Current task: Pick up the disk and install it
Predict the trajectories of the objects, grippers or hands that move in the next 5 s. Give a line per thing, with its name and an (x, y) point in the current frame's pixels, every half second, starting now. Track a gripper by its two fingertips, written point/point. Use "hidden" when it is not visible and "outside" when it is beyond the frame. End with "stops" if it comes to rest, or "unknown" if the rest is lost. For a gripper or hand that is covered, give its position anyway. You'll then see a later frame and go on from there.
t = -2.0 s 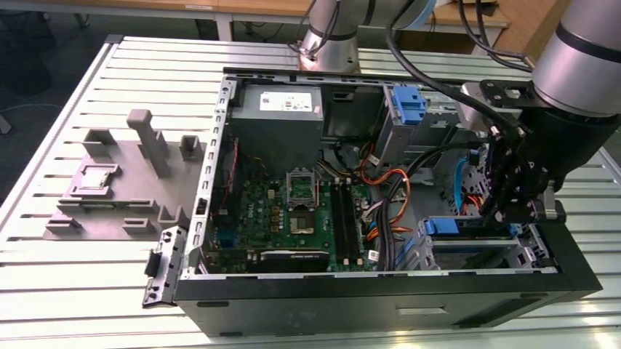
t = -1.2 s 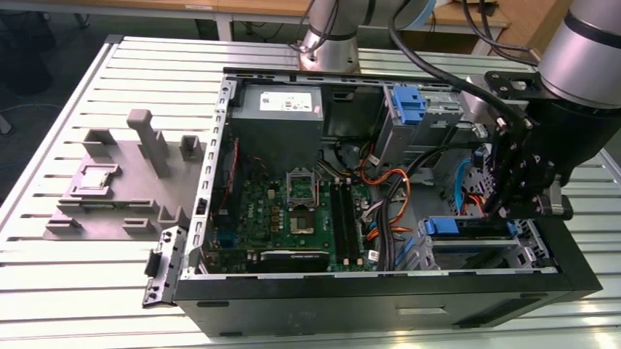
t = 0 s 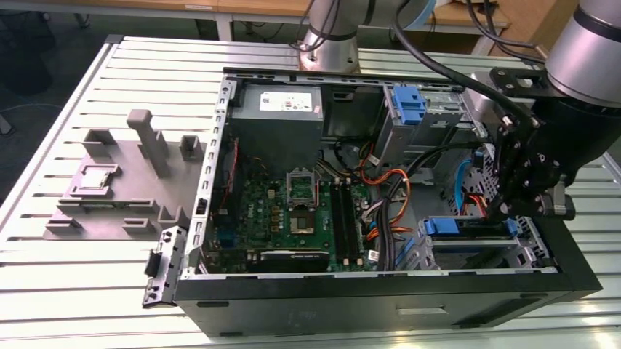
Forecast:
black robot gripper: (486, 209)/(493, 224) (486, 210)/(493, 225) (486, 211)/(492, 226) (485, 212)/(492, 227) (485, 211)/(491, 224) (484, 209)/(490, 220) (483, 206)/(489, 215) (483, 204)/(489, 209) (486, 210)/(491, 215) stops

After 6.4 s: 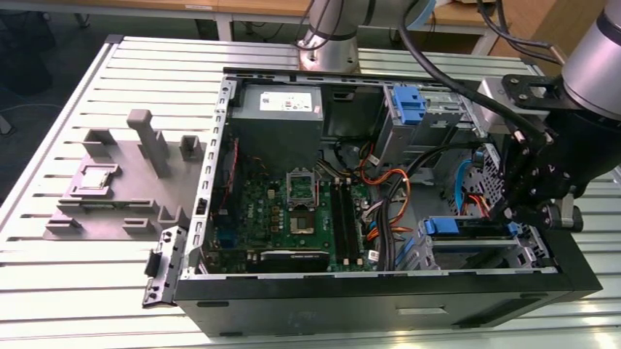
black robot gripper: (488, 214)/(493, 219) (486, 215)/(490, 220) (483, 216)/(488, 221) (481, 217)/(486, 222) (481, 217)/(486, 221) (482, 215)/(487, 220) (483, 213)/(488, 218) (483, 208)/(488, 213) (483, 202)/(488, 207) (483, 197)/(488, 202) (483, 191)/(488, 196)

